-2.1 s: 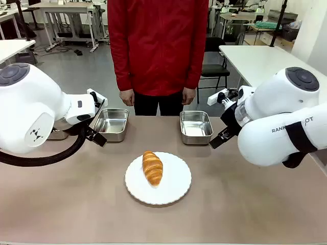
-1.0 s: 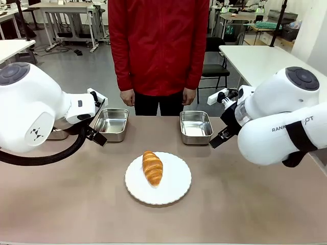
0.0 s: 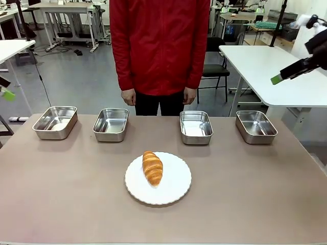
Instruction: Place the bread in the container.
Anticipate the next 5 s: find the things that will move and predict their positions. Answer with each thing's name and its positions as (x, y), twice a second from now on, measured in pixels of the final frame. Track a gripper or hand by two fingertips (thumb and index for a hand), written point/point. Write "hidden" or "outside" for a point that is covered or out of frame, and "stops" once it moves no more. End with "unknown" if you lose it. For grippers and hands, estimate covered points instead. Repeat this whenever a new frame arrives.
robot's left gripper: (12, 99)/(9, 86) (16, 99)/(12, 85) (3, 97)/outside outside outside outside stops
robot's right gripper: (288, 79)/(271, 82) (286, 80)/(270, 84) (309, 82)/(298, 88) (323, 87)/(317, 94) (326, 88)/(322, 95) outside/(323, 93) stops

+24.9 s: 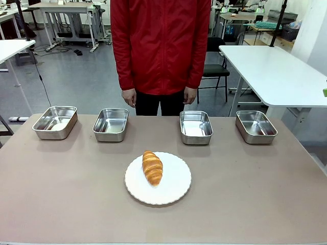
hand on the left: (135, 105)/(134, 107) (134, 105)/(134, 108) (134, 105)/(133, 108) (134, 105)/(133, 107) (134, 105)/(133, 107) (134, 105)/(133, 107) (117, 104)/(114, 107) (80, 98)/(69, 102) (78, 98)/(67, 105) stops
hand on the right: (185, 101)/(184, 104) (185, 102)/(184, 104) (184, 102)/(183, 104) (184, 102)/(183, 104) (184, 102)/(183, 104) (184, 102)/(183, 104) (184, 102)/(183, 104) (187, 102)/(186, 104) (196, 101)/(195, 103) stops

